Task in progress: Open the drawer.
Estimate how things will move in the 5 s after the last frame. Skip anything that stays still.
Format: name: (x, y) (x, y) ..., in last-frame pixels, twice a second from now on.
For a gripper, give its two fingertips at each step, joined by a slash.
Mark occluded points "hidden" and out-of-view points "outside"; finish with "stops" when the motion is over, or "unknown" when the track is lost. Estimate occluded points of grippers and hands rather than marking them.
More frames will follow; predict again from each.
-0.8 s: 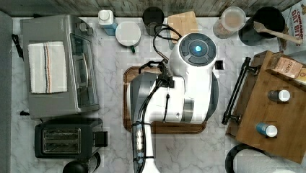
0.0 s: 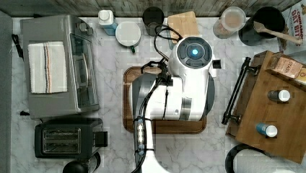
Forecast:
gripper: (186, 85)/(168, 70) (193, 84)/(173, 72) (224, 88)/(205, 76) (259, 97)/(240, 83) (264, 97)/(242, 86) (255, 95)/(234, 87) (253, 96)/(232, 88) (249, 97)/(229, 87) (244, 93)/(225, 84) (245, 88)/(226, 79) (241, 87)/(222, 79)

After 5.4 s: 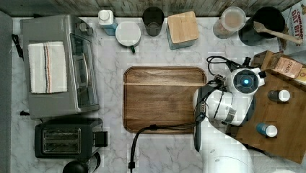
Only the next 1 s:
wooden drawer with black handle: (262, 101) (260, 100) (250, 96)
gripper: (239, 89)/(221, 80) (238, 89)/(221, 80) (227, 85)/(209, 76)

